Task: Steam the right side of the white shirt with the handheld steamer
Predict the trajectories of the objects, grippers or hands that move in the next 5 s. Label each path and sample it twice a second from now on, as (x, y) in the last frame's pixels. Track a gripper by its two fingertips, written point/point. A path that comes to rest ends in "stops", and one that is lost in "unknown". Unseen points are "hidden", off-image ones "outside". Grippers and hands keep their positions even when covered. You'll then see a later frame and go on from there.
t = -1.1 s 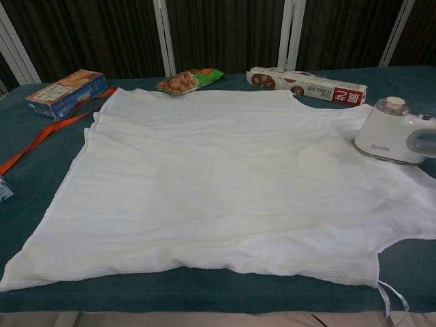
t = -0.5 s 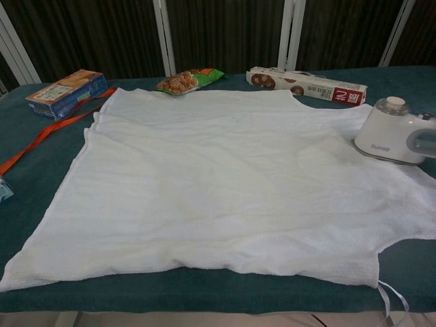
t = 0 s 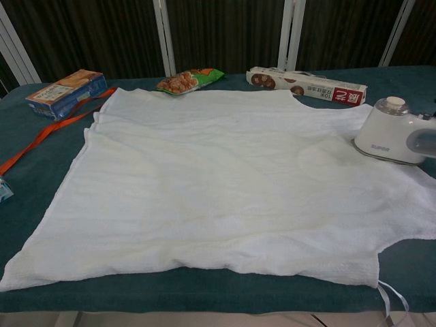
white handheld steamer: (403, 134) (405, 135) (408, 137) (413, 140) (419, 146) (431, 150) (431, 148) (414, 127) (383, 110) (354, 131) (350, 156)
black robot gripper: outside outside outside outside outside outside outside outside outside (381, 135)/(364, 115) (380, 162)/(358, 140)

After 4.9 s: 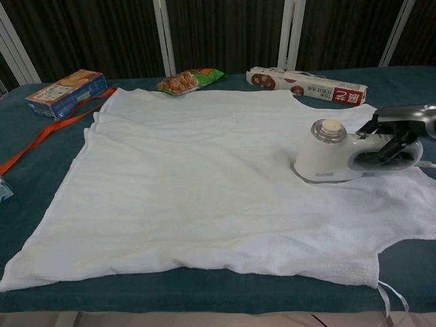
white handheld steamer: (349, 153) (354, 166) (326, 151) (347, 133) (332, 127) (301, 163) (320, 134) (340, 117) (401, 124) (428, 138) (432, 144)
black robot gripper: (377, 159)/(357, 138) (391, 171)/(360, 147) (355, 156)/(334, 134) (371, 136)/(357, 116) (358, 129)/(345, 110) (330, 163)/(306, 142) (342, 136)/(327, 117) (363, 118)/(347, 99) outside outside outside

